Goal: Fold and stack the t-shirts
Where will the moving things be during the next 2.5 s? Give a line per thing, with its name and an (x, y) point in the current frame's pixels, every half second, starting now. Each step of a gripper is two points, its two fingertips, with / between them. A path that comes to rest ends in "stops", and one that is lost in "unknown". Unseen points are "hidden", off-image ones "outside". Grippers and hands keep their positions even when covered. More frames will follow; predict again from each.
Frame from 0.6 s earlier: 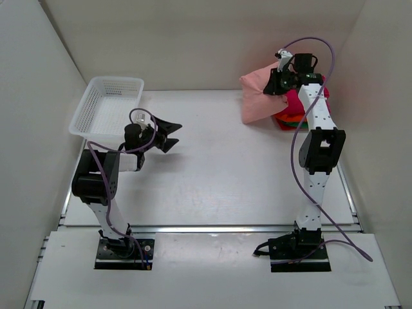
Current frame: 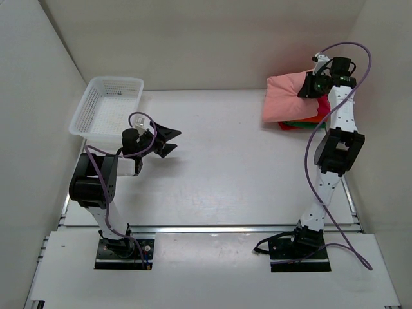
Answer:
pink t-shirt: (291, 97) (305, 81) (305, 88) (304, 91) stops
robot's left gripper: (176, 145)/(180, 132) (177, 147)/(181, 135) (178, 147)/(181, 135) (179, 148)/(183, 137) (172, 144)/(181, 136) (138, 162)/(157, 161)
robot's right gripper: (298, 95)/(301, 94) (311, 80)/(314, 80) (314, 94)/(317, 93) (305, 90)/(328, 83) (302, 72)/(334, 69) (258, 140)/(284, 137)

